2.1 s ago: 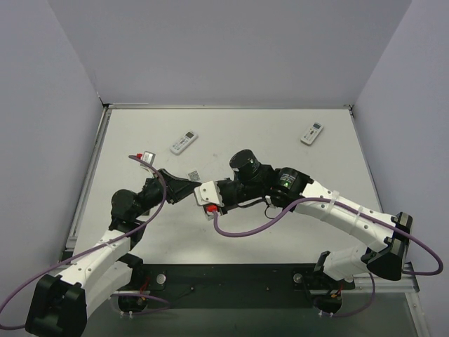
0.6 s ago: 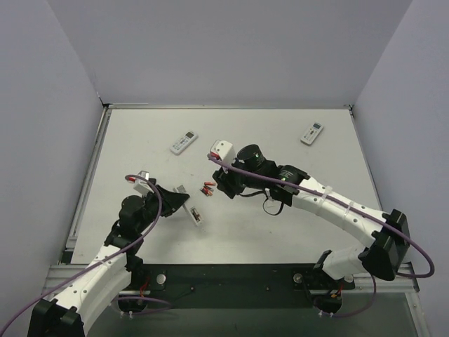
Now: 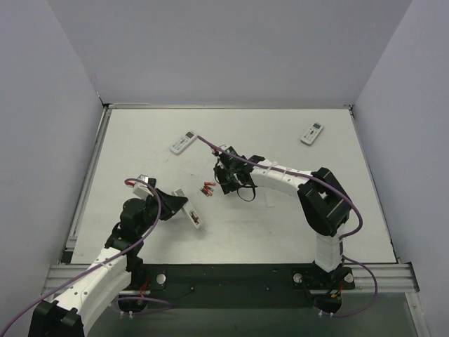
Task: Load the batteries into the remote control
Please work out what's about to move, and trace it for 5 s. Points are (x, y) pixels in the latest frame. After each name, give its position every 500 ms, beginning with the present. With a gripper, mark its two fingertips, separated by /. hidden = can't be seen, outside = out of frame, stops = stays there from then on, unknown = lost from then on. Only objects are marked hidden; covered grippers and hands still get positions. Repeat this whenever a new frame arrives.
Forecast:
long white remote control: (189, 209) (189, 209) (190, 209) (193, 202) (194, 197) (193, 197) (193, 197) (193, 197) (193, 196) (196, 198) (201, 196)
robot's left gripper: (184, 200)/(186, 198) (184, 200)/(187, 198) (186, 200)/(188, 198) (189, 192)/(191, 190) (190, 188)/(191, 186) (190, 187)/(191, 185) (190, 186)/(191, 185) (191, 186)/(191, 185) (191, 186)/(191, 184) (194, 188)/(195, 186) (200, 186)/(200, 184)
robot's right gripper: (225, 190)/(231, 188) (227, 187)/(231, 185) (232, 189)/(233, 189) (217, 196)/(217, 196) (211, 205)/(211, 205) (208, 209)/(208, 209) (208, 210)/(208, 210) (205, 208)/(206, 207) (205, 208)/(207, 207) (205, 204)/(210, 196) (220, 213)/(220, 207)

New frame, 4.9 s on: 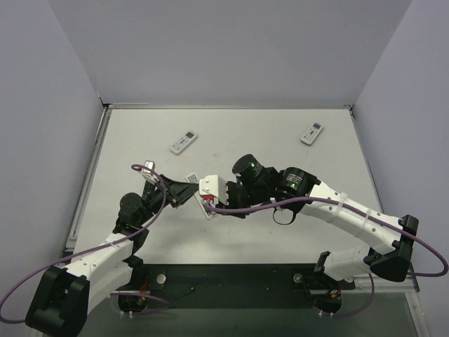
long white remote control: (201, 197) (201, 196) (201, 196) (201, 196) (201, 197) (201, 197) (201, 197) (200, 200) (198, 203) stops
robot's left gripper: (200, 186)/(200, 184) (201, 187)/(201, 185) (201, 186)/(201, 185) (201, 187)/(202, 185) (201, 188)/(202, 186) (199, 186)/(199, 184) (198, 188)/(199, 186) (197, 189)/(198, 188) (193, 196)/(195, 194) stops
robot's right gripper: (220, 212)/(220, 205) (212, 213)/(211, 208) (210, 215)/(209, 210) (210, 216)/(209, 212) (210, 214)/(209, 211) (210, 211)/(210, 211) (203, 203)/(203, 203) (242, 190)/(248, 185) (266, 206)/(278, 204) (218, 209)/(234, 200) (198, 217)/(209, 207)

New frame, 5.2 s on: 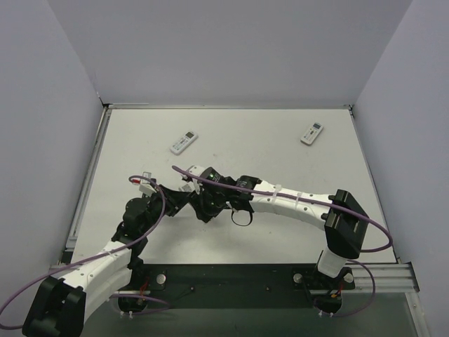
long white remote control: (196, 204) (202, 210) (210, 217) stops
robot's left gripper: (192, 195)/(194, 193) (179, 194)/(190, 188) (141, 187)/(159, 181) (131, 189)/(152, 184) (127, 187)/(149, 183) (129, 187)/(152, 184) (129, 187)/(152, 184) (130, 187)/(153, 184) (134, 187)/(157, 185) (165, 202)/(183, 199) (169, 206)/(187, 202)
robot's right gripper: (199, 217)/(204, 211) (213, 219)/(216, 214) (218, 225)/(220, 220) (216, 228)/(222, 215) (246, 206)/(259, 199) (262, 208)/(274, 207) (265, 207)/(274, 207) (265, 207)/(271, 206) (267, 206)/(271, 206) (249, 209)/(252, 207) (230, 223)/(232, 220)

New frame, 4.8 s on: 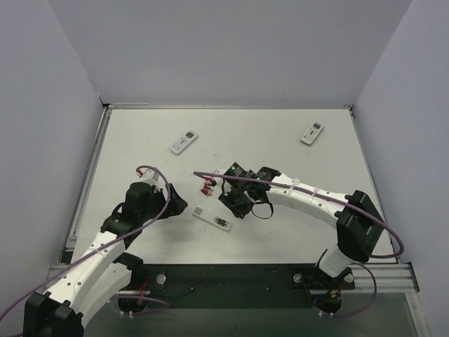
robot's right gripper: (236, 215)/(238, 212) (230, 228)/(232, 225) (229, 229)/(230, 225) (230, 228)/(231, 225) (231, 229)/(232, 225) (231, 224)/(232, 221) (231, 227)/(232, 223) stops

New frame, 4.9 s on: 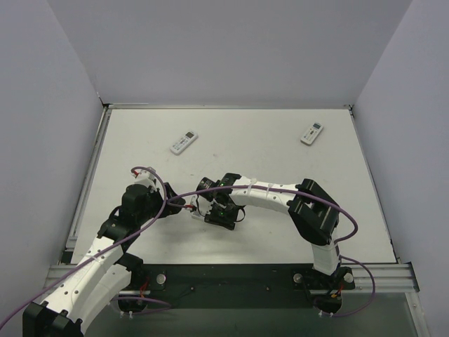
long white remote control: (212, 220) (212, 219) (213, 219) (214, 219) (219, 220) (222, 219) stops
white battery cover: hidden (224, 223) (224, 223) (224, 223) (230, 221) (233, 219) stops
robot's left gripper: (167, 204)/(185, 201) (169, 206)/(187, 202) (183, 208)/(202, 207) (188, 210)/(207, 209) (196, 218)/(213, 216) (201, 220)/(217, 219) stops
robot's right gripper: (230, 229)/(232, 222) (226, 224)/(233, 212) (234, 215)/(248, 211) (231, 213)/(245, 212) (234, 214)/(248, 213) (236, 218)/(250, 217) (233, 217)/(245, 216) (233, 219)/(243, 218) (233, 219)/(241, 218) (230, 219)/(237, 218) (230, 218)/(237, 217)

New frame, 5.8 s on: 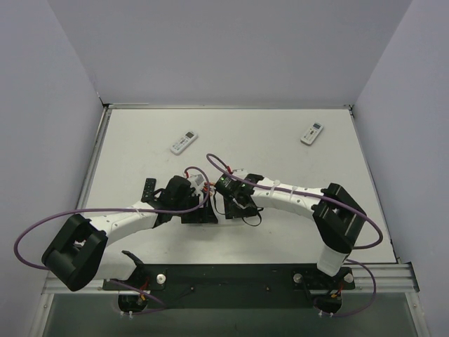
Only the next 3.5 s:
robot's left gripper: (202, 221)/(218, 221) (202, 221)/(218, 221) (202, 221)/(218, 221) (202, 221)/(218, 221) (202, 222)/(218, 221) (202, 221)/(218, 221) (169, 199)/(188, 193) (108, 179)/(134, 169)
robot's right gripper: (233, 218)/(244, 216) (232, 219)/(242, 218) (233, 219)/(243, 218) (232, 219)/(243, 218) (233, 219)/(242, 219) (229, 220)/(238, 218) (248, 184)/(271, 184) (326, 170)/(351, 183)

